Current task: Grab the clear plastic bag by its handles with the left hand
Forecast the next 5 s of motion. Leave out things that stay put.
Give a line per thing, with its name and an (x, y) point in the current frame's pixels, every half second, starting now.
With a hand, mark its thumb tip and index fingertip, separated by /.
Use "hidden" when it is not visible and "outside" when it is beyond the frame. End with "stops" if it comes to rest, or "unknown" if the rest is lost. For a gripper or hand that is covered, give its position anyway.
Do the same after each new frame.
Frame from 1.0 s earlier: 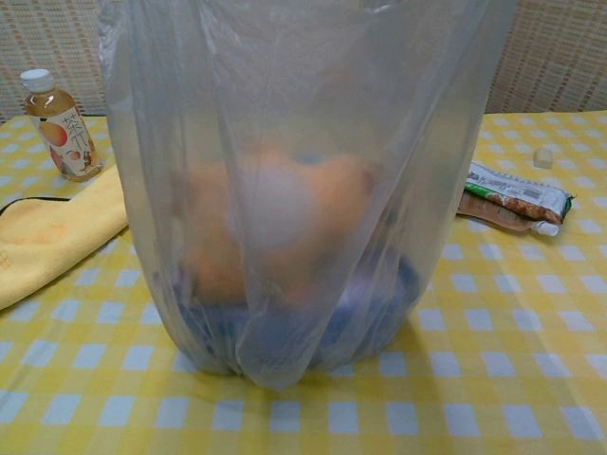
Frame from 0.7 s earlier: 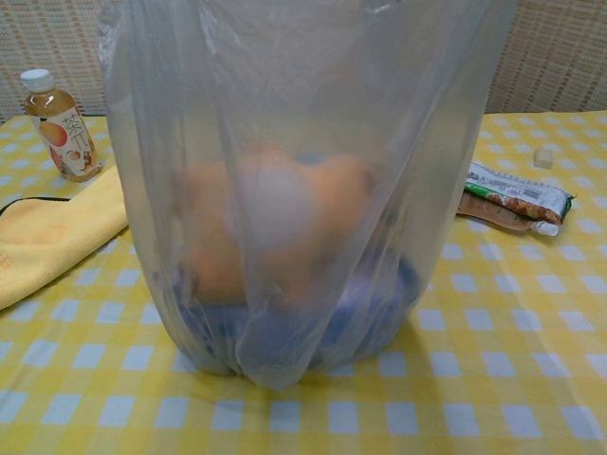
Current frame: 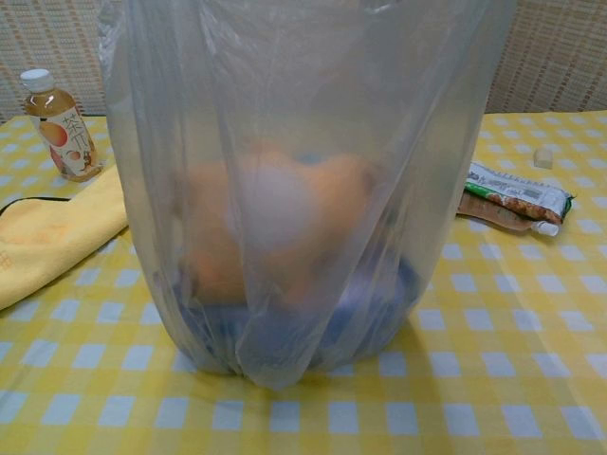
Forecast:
clear plastic bag: (300, 175) (300, 175) (300, 175) (300, 175) (303, 177) (304, 192) (307, 200) (304, 203) (305, 202) (301, 199) (274, 200)
left black robot hand: outside outside outside outside (85, 0)/(204, 0) (171, 0)/(292, 0) (238, 0)/(362, 0) (283, 0)/(407, 0) (341, 0)/(463, 0) (361, 0)/(474, 0) (300, 0)/(390, 0)

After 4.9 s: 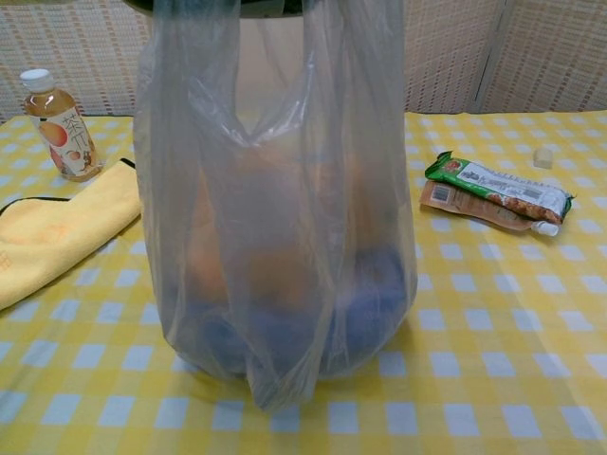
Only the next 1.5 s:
clear plastic bag: (276, 199) (268, 204) (249, 193) (230, 169)
orange plush toy: (286, 229) (285, 228) (275, 220) (251, 197)
blue soft package: (294, 314) (293, 315) (287, 306) (272, 288)
left black robot hand: (308, 0)/(398, 0) (266, 0)/(356, 0) (228, 0)/(322, 0) outside

